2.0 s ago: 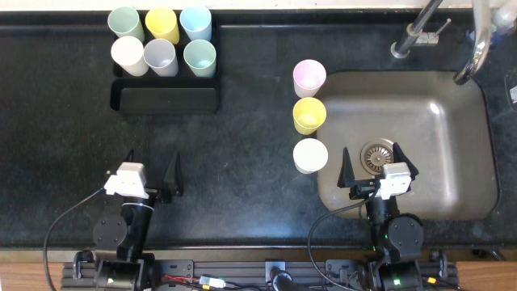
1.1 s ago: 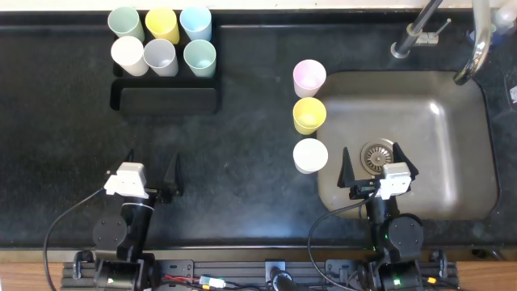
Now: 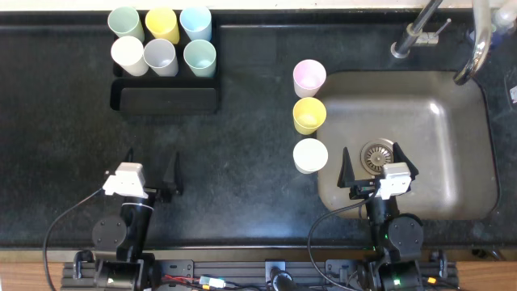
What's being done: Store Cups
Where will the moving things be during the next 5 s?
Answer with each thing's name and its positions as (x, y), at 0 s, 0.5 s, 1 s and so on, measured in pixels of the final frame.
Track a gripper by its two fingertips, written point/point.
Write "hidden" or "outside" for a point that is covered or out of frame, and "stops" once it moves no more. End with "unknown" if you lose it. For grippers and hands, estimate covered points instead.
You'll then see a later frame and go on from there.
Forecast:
pink cup: (309, 78) (309, 78) (309, 78) (309, 78) (304, 76) (266, 77) (181, 84) (115, 88) (124, 86) stops
robot's left gripper: (132, 146)/(174, 149) (98, 75)/(149, 71) (253, 26)/(300, 25) (277, 65)/(318, 60) (280, 78)/(304, 74) (253, 35)/(254, 35) (81, 70)/(82, 70) (97, 89)/(98, 89) (109, 87)/(109, 87) (110, 88)/(112, 88) (104, 88)/(118, 85)

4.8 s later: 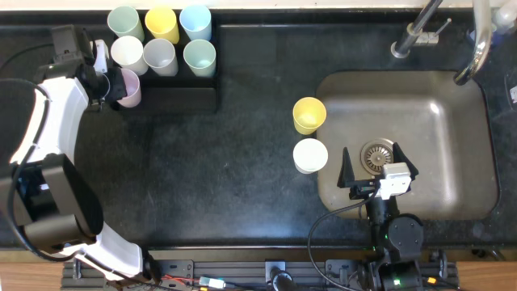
yellow cup: (309, 116) (309, 116) (309, 116) (309, 116) (302, 111) (249, 100) (147, 82) (156, 88) stops
robot's left gripper: (107, 87)/(115, 85) (73, 64)/(111, 55) (250, 91)/(289, 91) (283, 117)/(315, 117) (296, 113)/(299, 113) (211, 71)/(211, 71) (142, 93)/(142, 92) (156, 104)/(156, 103) (157, 101)/(157, 101) (154, 108)/(154, 95) (85, 15)/outside

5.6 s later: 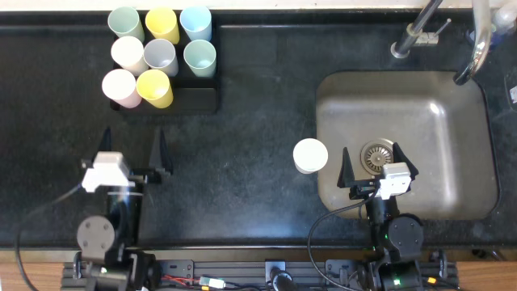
white cup: (310, 156) (310, 156) (310, 156) (310, 156) (310, 156) (310, 156) (312, 153) (298, 142) (235, 99) (197, 79) (199, 89)
robot's left gripper: (108, 123)/(156, 125) (124, 145)/(167, 146) stops
robot's right gripper: (349, 149)/(396, 145) (349, 149)/(396, 145) (349, 149)/(396, 145) (351, 148)/(399, 144) (351, 140)/(402, 134) (321, 153)/(361, 151) (320, 156)/(344, 151) (324, 150)/(325, 150) (250, 55)/(250, 55) (219, 81)/(219, 81) (222, 91)/(222, 91)

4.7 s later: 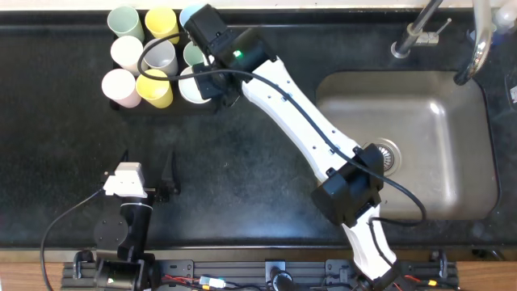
robot's right gripper: (217, 83)/(217, 83) (220, 91)/(220, 91) (217, 88)/(217, 88) (213, 89)/(217, 88) (203, 88)/(221, 82) (324, 34)/(376, 22) (352, 121)/(408, 111) (363, 127)/(417, 125) (361, 143)/(408, 145) stops

